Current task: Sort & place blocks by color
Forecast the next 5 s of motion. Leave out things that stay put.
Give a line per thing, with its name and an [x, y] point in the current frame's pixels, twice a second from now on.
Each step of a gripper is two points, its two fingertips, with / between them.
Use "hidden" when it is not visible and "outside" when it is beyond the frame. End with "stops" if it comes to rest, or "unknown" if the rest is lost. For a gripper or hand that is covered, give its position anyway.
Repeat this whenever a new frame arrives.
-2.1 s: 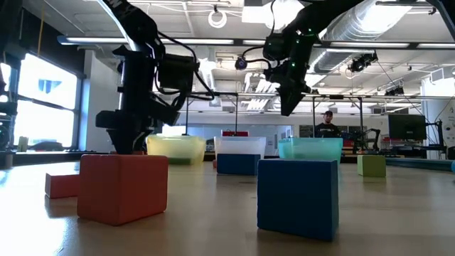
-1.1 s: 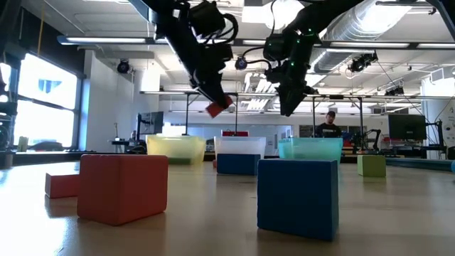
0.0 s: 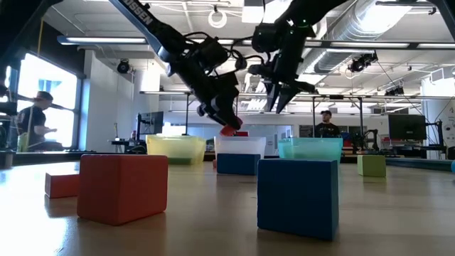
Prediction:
green cube: [372, 166] [372, 166] [372, 166] [372, 166] [372, 166] [372, 166] [372, 166] [372, 166] [372, 166] [370, 166] [357, 153]
robot's left gripper: [235, 129]/[238, 129] [232, 133]/[237, 133] [229, 120]/[234, 120] [222, 88]/[227, 86] [220, 81]/[223, 77] [227, 73]/[233, 65] [232, 62]/[239, 48] [231, 48]/[240, 30] [231, 46]/[240, 27] [231, 47]/[240, 28] [232, 51]/[239, 37]
robot's right gripper: [270, 111]/[276, 113] [271, 109]/[277, 111] [286, 104]/[294, 105] [320, 96]/[328, 95] [351, 89]/[356, 87] [371, 89]/[373, 87] [380, 93]/[382, 95] [367, 114]/[371, 118] [362, 147]/[366, 149] [370, 176]/[372, 173] [364, 167]/[367, 168]

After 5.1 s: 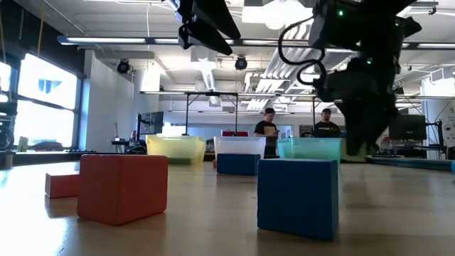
green cube: [353, 150] [310, 110] [305, 107] [305, 127] hidden hidden hidden hidden hidden hidden hidden
blue rectangular block: [238, 164] [238, 164] [238, 164] [238, 164] [238, 164] [237, 161] [230, 144] [220, 130] [192, 126] [184, 143] [181, 160]
robot's left gripper: [232, 53]/[239, 40] [235, 58]/[237, 50] [240, 96]/[237, 96] [243, 138]/[236, 140] [249, 151]/[241, 155] [246, 162]/[241, 167] [241, 162]/[241, 162] [223, 124]/[223, 124] [192, 121]/[192, 121] [186, 131]/[186, 131] [181, 131]/[183, 133]
robot's right gripper: [352, 158]/[356, 159] [302, 113]/[308, 116] [298, 109]/[303, 110] [299, 133]/[305, 134] [298, 136]/[310, 138] [298, 114]/[307, 116] [297, 87]/[304, 92] [300, 72]/[307, 80] [309, 62]/[317, 72] [327, 59]/[338, 69] [326, 58]/[336, 69]

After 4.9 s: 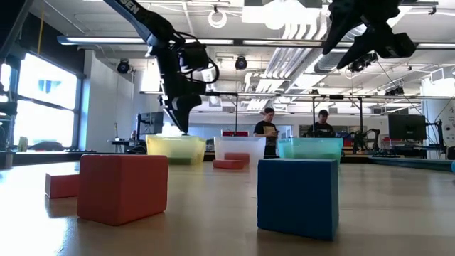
flat red block: [70, 185] [70, 185] [70, 185] [70, 185] [70, 185] [70, 185] [70, 185] hidden hidden hidden [240, 86]
robot's left gripper: [183, 130]/[185, 132] [179, 122]/[183, 121] [171, 94]/[177, 89] [136, 77]/[148, 64] [125, 78]/[145, 57] [104, 141]/[123, 132] [73, 185]/[90, 186] [74, 196]/[79, 200] [139, 163]/[141, 164] [210, 114]/[212, 113] [233, 93]/[233, 93]
robot's right gripper: [327, 58]/[337, 68] [327, 59]/[336, 69] [337, 56]/[342, 67] [345, 53]/[347, 65] [349, 54]/[350, 66] [355, 60]/[356, 71] [358, 63]/[359, 73] [358, 63]/[359, 73] [338, 45]/[339, 58] [291, 31]/[297, 44] [268, 46]/[275, 58]

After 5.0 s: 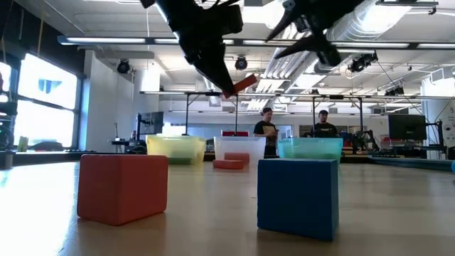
flat red block: [240, 86] [241, 86] [243, 85] [243, 88] [244, 96] [244, 104] [243, 124] [239, 152] [237, 158] stops
robot's left gripper: [233, 93]/[233, 93] [236, 92]/[235, 93] [240, 90]/[239, 91] [240, 87]/[240, 91] [228, 92]/[234, 96] [225, 100]/[237, 96] [201, 115]/[215, 110] [192, 118]/[205, 114] [190, 110]/[197, 108] [186, 86]/[189, 84] [186, 85]/[189, 82]
robot's right gripper: [268, 46]/[275, 58] [246, 78]/[255, 89] [242, 86]/[244, 89] [244, 90]/[245, 92] [255, 104]/[256, 104] [245, 100]/[246, 100] [243, 125]/[243, 126] [241, 123]/[245, 127] [245, 112]/[250, 118] [286, 121]/[293, 126] [369, 108]/[365, 118]

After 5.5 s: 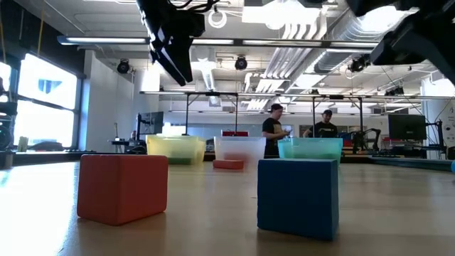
light green block: hidden hidden hidden hidden hidden [418, 143] [303, 98] [299, 102] [304, 115] [308, 127] hidden
robot's left gripper: [184, 85]/[190, 82] [183, 85]/[190, 82] [182, 86]/[189, 82] [177, 87]/[185, 84] [176, 87]/[185, 84] [178, 87]/[184, 85] [191, 85]/[191, 85] [214, 87]/[209, 88] [227, 121]/[221, 123] [230, 148]/[218, 153] [231, 161]/[218, 168]
robot's right gripper: outside outside outside outside outside [431, 153]/[416, 152] [293, 98]/[296, 100] [289, 102]/[294, 102] [300, 115]/[305, 115] [303, 130]/[308, 131] [303, 135]/[312, 137]

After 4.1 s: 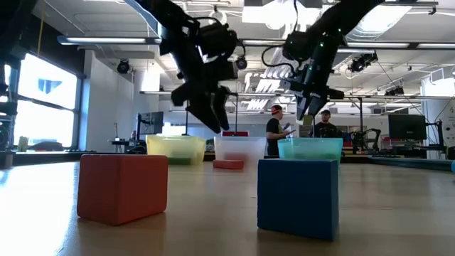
light green block: [306, 119] [308, 129] hidden hidden hidden hidden hidden hidden hidden hidden hidden
flat red block: [228, 164] [228, 164] [228, 164] [226, 164] [224, 164] [223, 164] [229, 151] [235, 137] [241, 123] [239, 141] [237, 159]
robot's left gripper: [227, 128]/[220, 131] [230, 151]/[218, 157] [233, 161]/[220, 167] [229, 164]/[221, 169] [226, 166]/[222, 168] [225, 166]/[219, 169] [217, 170]/[214, 171] [216, 163]/[214, 163] [239, 126]/[240, 126] [232, 125]/[235, 126] [230, 125]/[234, 126]
robot's right gripper: [300, 119]/[305, 120] [303, 132]/[308, 134] [303, 135]/[312, 137] [299, 133]/[308, 136] [297, 132]/[306, 135] [296, 132]/[305, 135] [295, 131]/[304, 135] [294, 130]/[302, 134] [286, 126]/[295, 131] [280, 124]/[290, 130] [273, 118]/[281, 124]

